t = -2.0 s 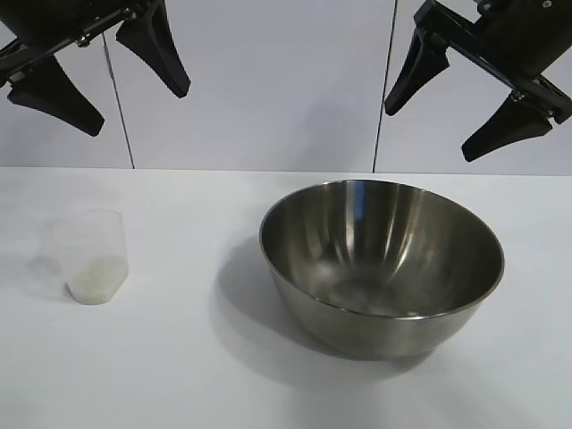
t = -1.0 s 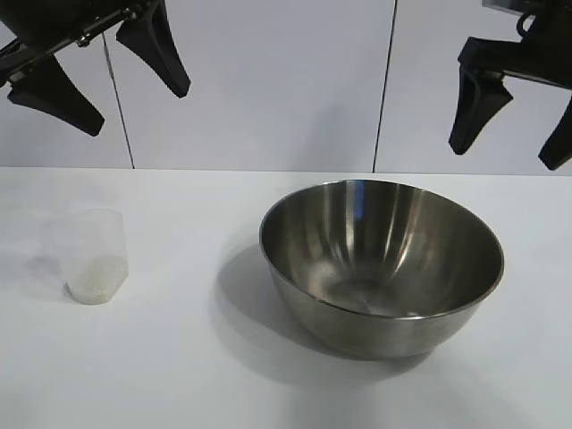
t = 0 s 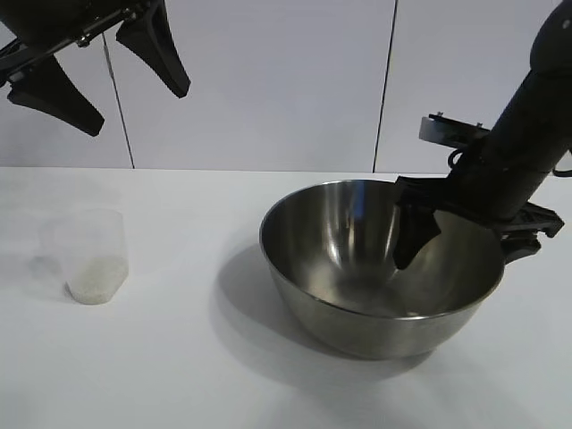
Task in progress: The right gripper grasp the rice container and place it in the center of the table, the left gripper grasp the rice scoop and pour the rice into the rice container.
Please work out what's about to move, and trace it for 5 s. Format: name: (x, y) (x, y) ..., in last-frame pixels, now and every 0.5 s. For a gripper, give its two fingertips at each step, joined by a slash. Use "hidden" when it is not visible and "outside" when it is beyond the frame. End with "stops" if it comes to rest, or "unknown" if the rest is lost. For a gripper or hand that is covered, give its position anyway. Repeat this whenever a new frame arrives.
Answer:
stainless steel bowl: (382, 268) (364, 252) (347, 218) (302, 226) (283, 243) (267, 263) (261, 265) stops
robot's left gripper: (111, 124)/(164, 99) (111, 124)/(164, 99) (111, 124)/(164, 99) (111, 124)/(164, 99) (111, 124)/(164, 99) (111, 124)/(164, 99) (111, 124)/(164, 100) (109, 128)/(161, 107) (107, 76)/(156, 58) (103, 18)/(150, 4) outside
robot's right gripper: (421, 271)/(469, 280) (441, 286)/(443, 286) (433, 231)/(434, 232) (376, 237)/(377, 237) (369, 259)/(370, 259) (354, 273)/(356, 274) (330, 220)/(382, 238) (388, 137)/(441, 163) (389, 139)/(442, 165) (390, 140)/(443, 165) (394, 143)/(448, 167)

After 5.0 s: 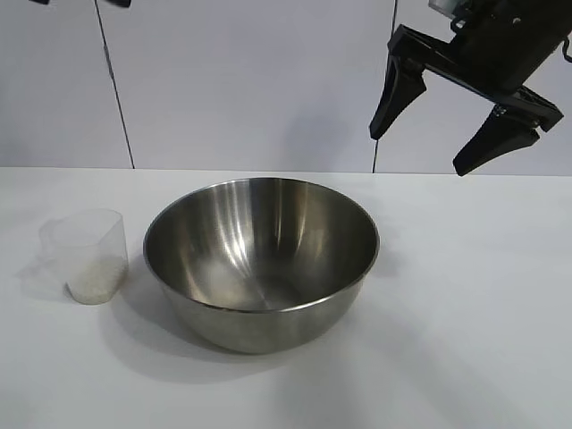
clear plastic rice scoop: (88, 256) (88, 256) (88, 256) (88, 256) (88, 256) (88, 256) (88, 256) (88, 256) (88, 256) (92, 254) (100, 249)
robot's left gripper: outside outside outside outside/(15, 228) outside/(12, 266) (1, 257)/(31, 275) (2, 281)/(36, 298) (7, 250)/(43, 264) (17, 267)/(51, 281) (35, 245)/(69, 257) (51, 233)/(79, 242)
robot's right gripper: (395, 143)/(449, 167) (396, 144)/(450, 167) (396, 144)/(450, 167) (398, 147)/(452, 170) (399, 150)/(454, 172) stops

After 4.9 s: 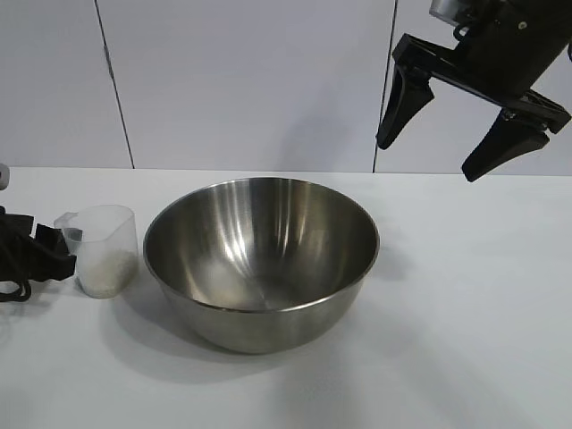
clear plastic rice scoop: (101, 250) (93, 242) (98, 188) (116, 126) (216, 131) (233, 172) (241, 167) (253, 166) (258, 170) (259, 172) hidden
robot's left gripper: (48, 234)/(78, 244) (71, 226)/(81, 230) (83, 178)/(83, 178) (93, 93)/(94, 94) (212, 90)/(213, 91) (253, 132)/(253, 133) (273, 123)/(272, 124) (294, 135)/(294, 136) (306, 138)/(305, 139) (306, 151)/(306, 152) (323, 102)/(322, 103)
robot's right gripper: (403, 152)/(458, 174) (403, 152)/(458, 173) (404, 152)/(460, 173) (404, 150)/(459, 170) (405, 151)/(460, 171) (407, 152)/(463, 171) (411, 156)/(466, 173) (414, 158)/(469, 175) stops

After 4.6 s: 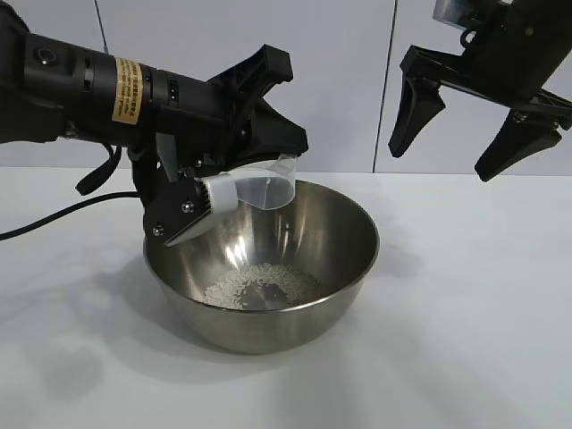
clear plastic rice scoop: (259, 173) hidden hidden (117, 63) (78, 161) (91, 234) (92, 260) (92, 266) (104, 267) stops
robot's left gripper: (306, 151)/(306, 152) (321, 52)/(321, 53) outside (54, 53)/(55, 53) (40, 142)/(40, 142) (64, 227)/(64, 227) (65, 246)/(66, 247) (61, 259)/(62, 259) (31, 274)/(69, 283) outside/(46, 237) outside/(16, 191)

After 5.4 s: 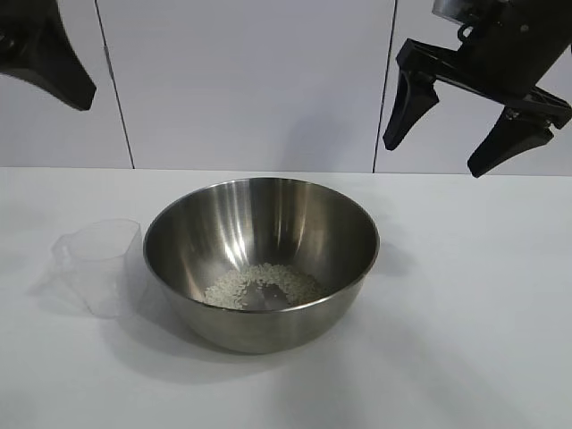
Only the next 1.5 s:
robot's left gripper: outside/(58, 105) (14, 114)/(70, 94) (57, 118)/(107, 87) (57, 118)/(107, 87)
robot's right gripper: (410, 153)/(464, 170) (383, 138)/(434, 164) stops

